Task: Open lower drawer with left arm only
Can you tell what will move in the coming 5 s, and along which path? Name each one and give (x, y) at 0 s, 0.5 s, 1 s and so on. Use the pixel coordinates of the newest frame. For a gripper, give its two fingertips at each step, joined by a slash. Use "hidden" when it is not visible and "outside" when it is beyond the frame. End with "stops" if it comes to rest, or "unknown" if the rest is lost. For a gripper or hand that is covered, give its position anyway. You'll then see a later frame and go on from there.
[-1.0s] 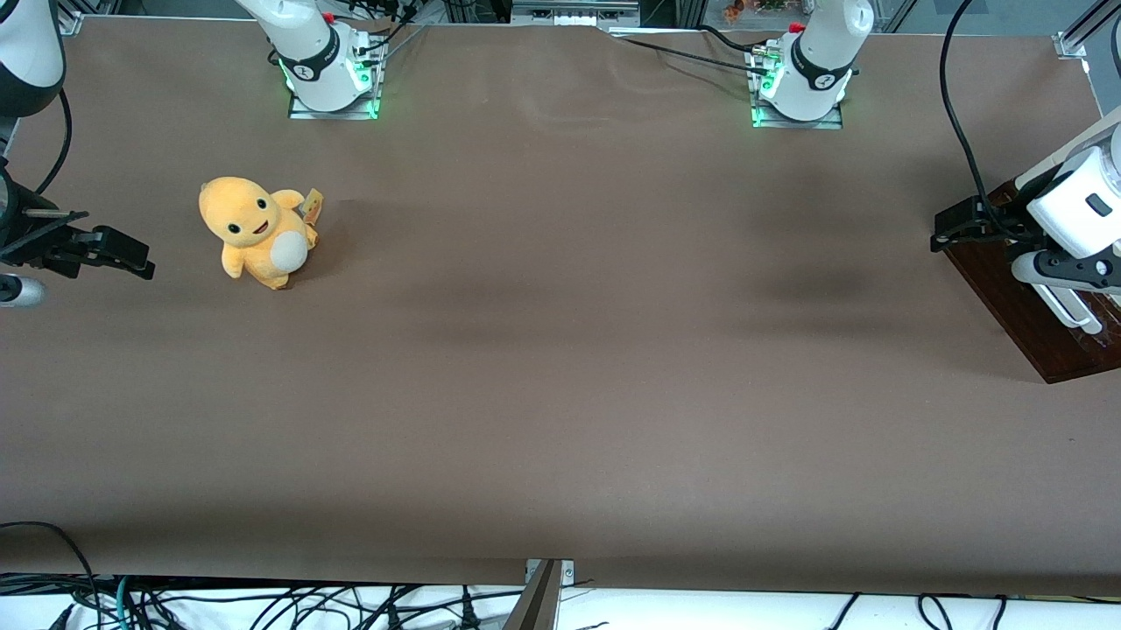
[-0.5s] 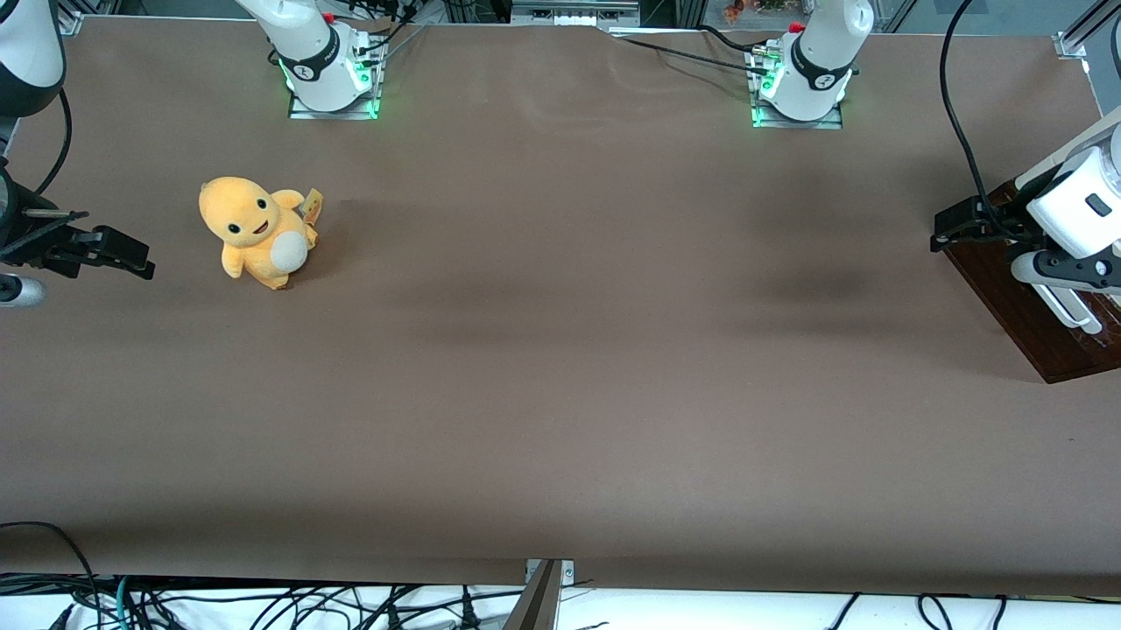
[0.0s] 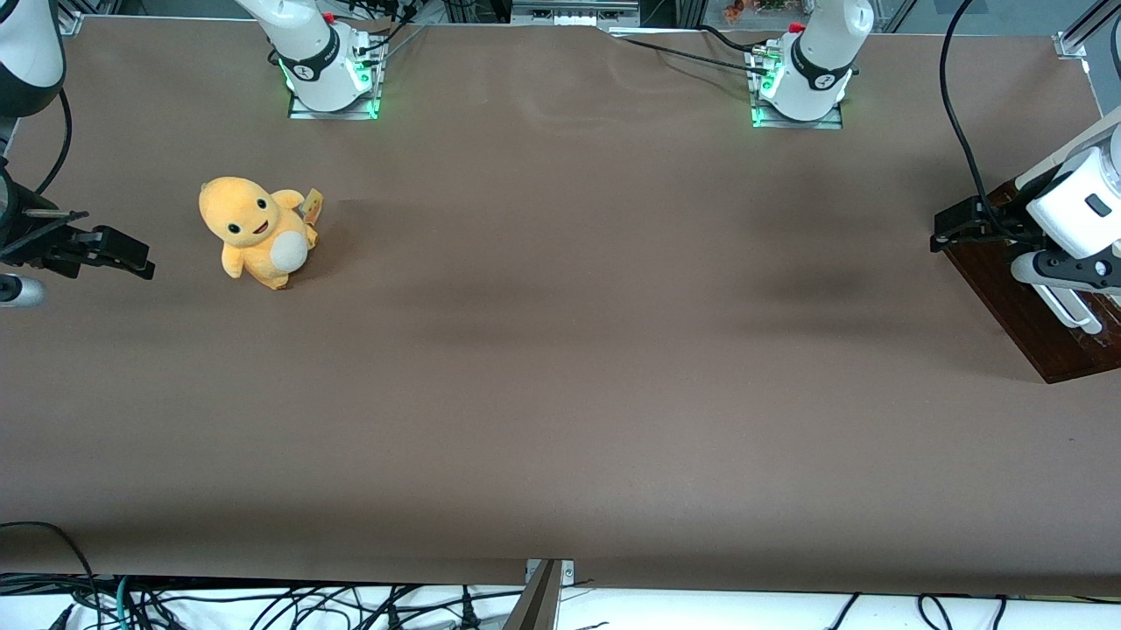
gripper: (933, 245)/(1002, 254) (933, 245)/(1002, 254) (932, 246)/(1001, 255) (928, 262)/(994, 269) (940, 288)/(1006, 289) (969, 297)/(1033, 297) (1003, 295)/(1066, 298) (1022, 291)/(1070, 295) (1041, 291)/(1063, 292) (1034, 293)/(1055, 294) (1021, 299)/(1042, 301)

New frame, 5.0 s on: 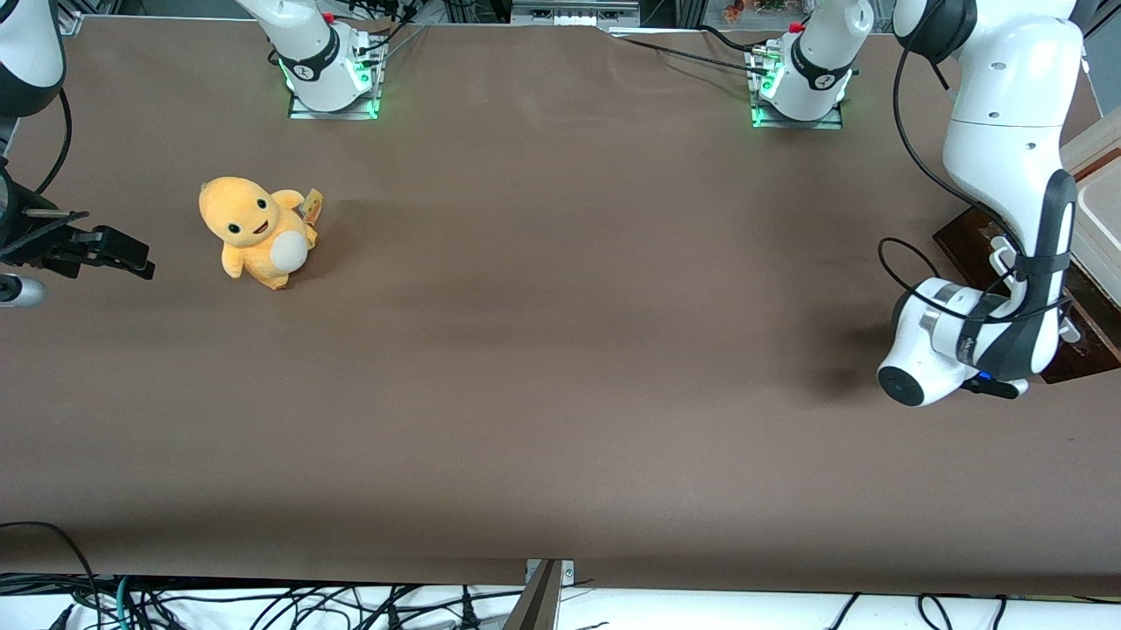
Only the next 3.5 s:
dark wooden drawer with white handle: (1061, 287) (1053, 290) (1043, 293) stops
gripper: (1022, 299)/(1042, 300) (1007, 305)/(1028, 308) (989, 308)/(1009, 311) (958, 311)/(1017, 317) (904, 318)/(969, 309) (941, 315)/(1006, 308) (960, 279)/(1031, 288) (959, 239)/(1032, 250)

